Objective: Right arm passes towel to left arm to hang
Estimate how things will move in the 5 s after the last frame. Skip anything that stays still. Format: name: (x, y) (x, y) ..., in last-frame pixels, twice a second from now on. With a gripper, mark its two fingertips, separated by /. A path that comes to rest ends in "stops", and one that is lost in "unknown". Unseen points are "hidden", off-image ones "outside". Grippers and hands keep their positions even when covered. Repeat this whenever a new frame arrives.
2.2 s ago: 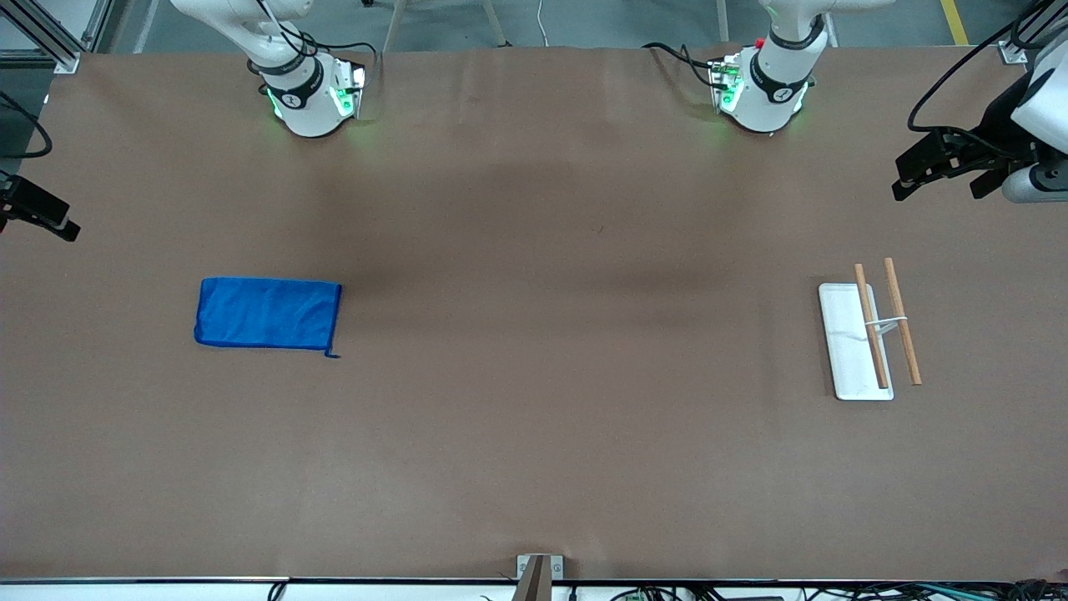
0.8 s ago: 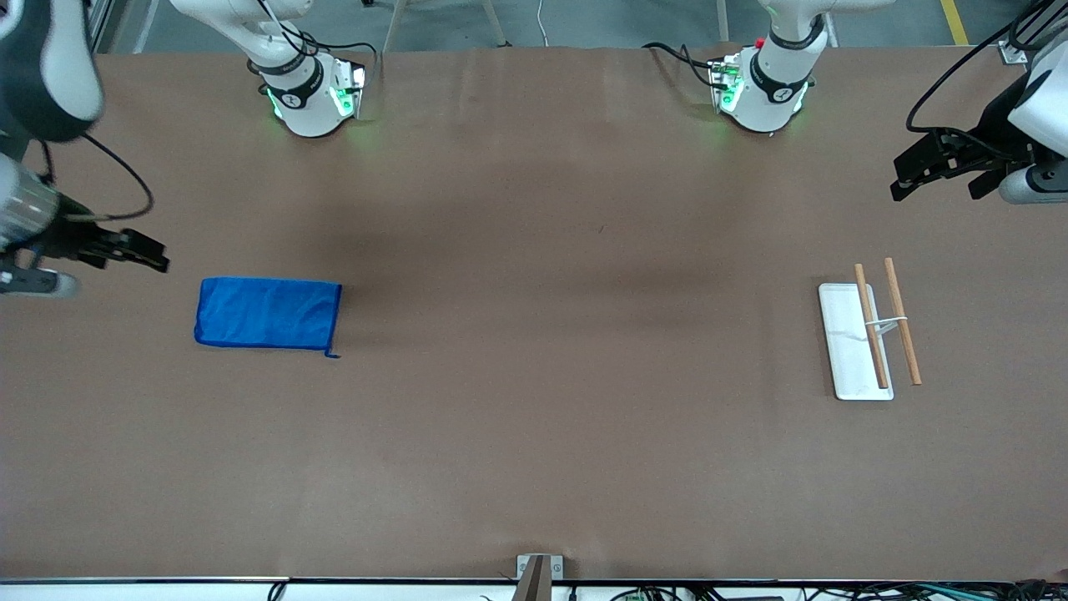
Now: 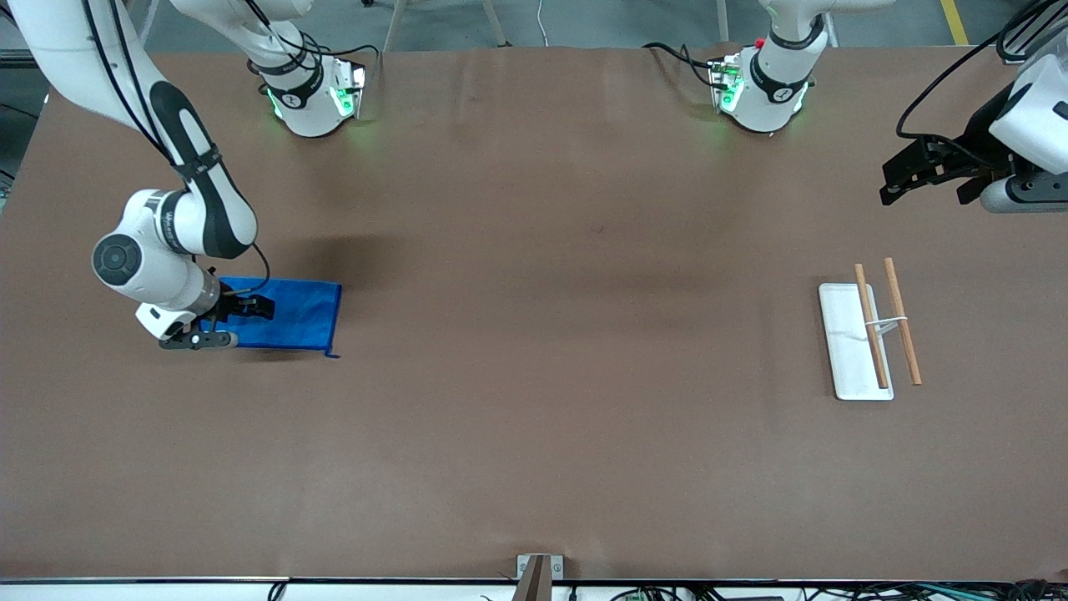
blue towel: (269, 314) (269, 314) (270, 314) (274, 314) (277, 320) (354, 317) (483, 297) (573, 258) (633, 218) (657, 187) (676, 168)
robot's left gripper: (885, 199)/(955, 199) (881, 201)/(950, 200) (880, 201)/(949, 200) (868, 198)/(937, 199) (863, 196)/(932, 198) (834, 184)/(900, 191) (756, 167)/(804, 186) (711, 175)/(735, 200) (713, 207)/(719, 230) (726, 214)/(712, 233) (714, 191)/(689, 213)
robot's right gripper: (223, 316)/(266, 314) (233, 318)/(267, 316) (242, 317)/(266, 316) (253, 312)/(255, 311) (240, 316)/(242, 316) (330, 317)/(332, 317) (467, 294)/(469, 294) (588, 257)/(589, 258) (628, 225)/(629, 227) (658, 190)/(658, 192) (684, 175)/(684, 177)

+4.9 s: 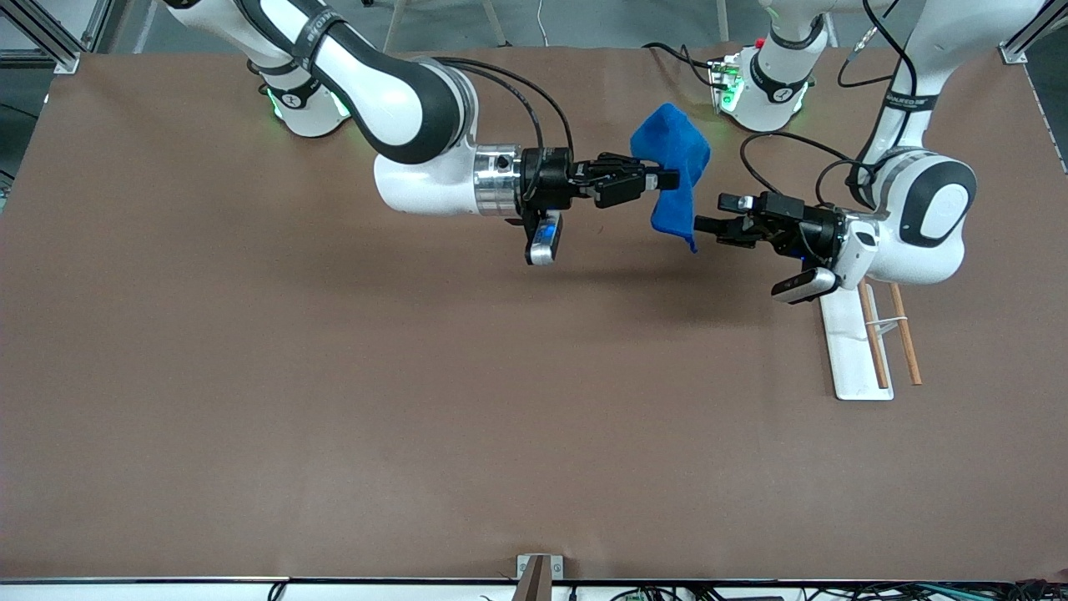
blue towel: (673, 169) (681, 167) (681, 169) (683, 169) (687, 176) (675, 198) (748, 252) (775, 279) (840, 293) (880, 298) (906, 289)
robot's left gripper: (719, 201)/(696, 221) (698, 179)/(670, 202) (706, 180)/(677, 202) (705, 187)/(687, 201) (701, 187)/(698, 190) (707, 192)/(707, 193) (743, 220)/(742, 221) (805, 248)/(805, 249) (863, 267)/(864, 267) (906, 272)/(907, 272) (951, 255)/(952, 256)
robot's right gripper: (678, 177)/(678, 178) (688, 177)/(688, 178) (688, 178)/(689, 179) (688, 178)/(689, 179) (688, 177)/(689, 179) (654, 204)/(661, 214) (483, 276)/(505, 281) (342, 329)/(384, 332) (187, 356)/(246, 365) (102, 283)/(172, 297) (29, 215)/(98, 233)

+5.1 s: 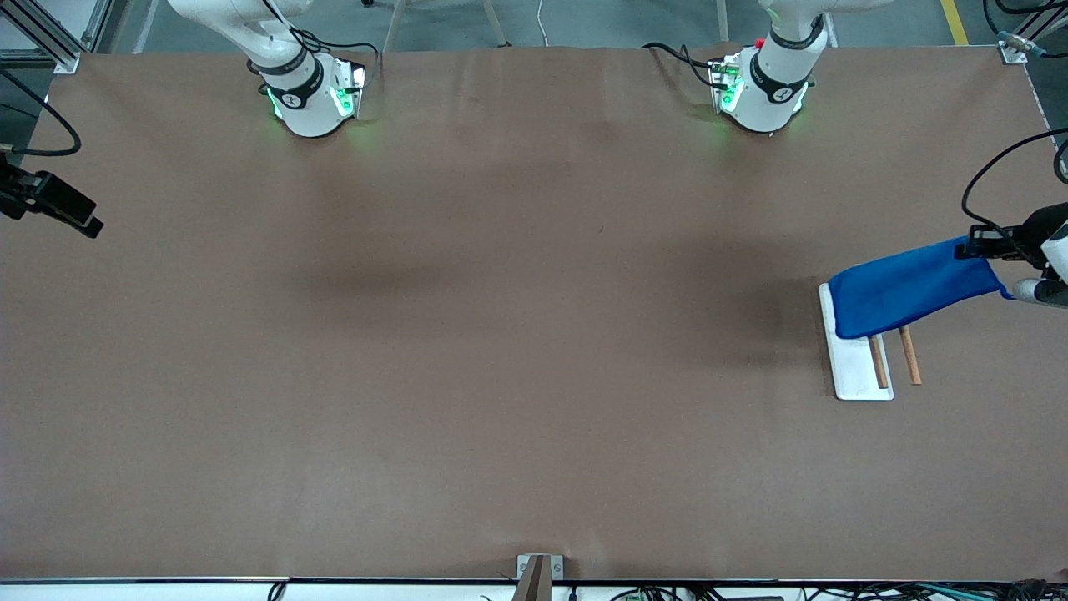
blue towel: (910, 287) (916, 284) (916, 285) (898, 290) (878, 295) (868, 297) stops
robot's left gripper: (957, 253)/(958, 254) (968, 252)/(969, 252) (979, 262)/(980, 262) (973, 289)/(974, 289) (956, 296)/(969, 298) (973, 297)/(1023, 304) (947, 304)/(1013, 313) (921, 252)/(994, 265) (908, 214)/(984, 227) (910, 201)/(985, 207) (906, 198)/(981, 204)
robot's right gripper: (27, 213)/(96, 231) (25, 225)/(95, 235) (3, 223)/(75, 232) (3, 223)/(75, 232) (3, 223)/(75, 232) (2, 223)/(74, 232) outside/(69, 231) (16, 222)/(84, 232) stops

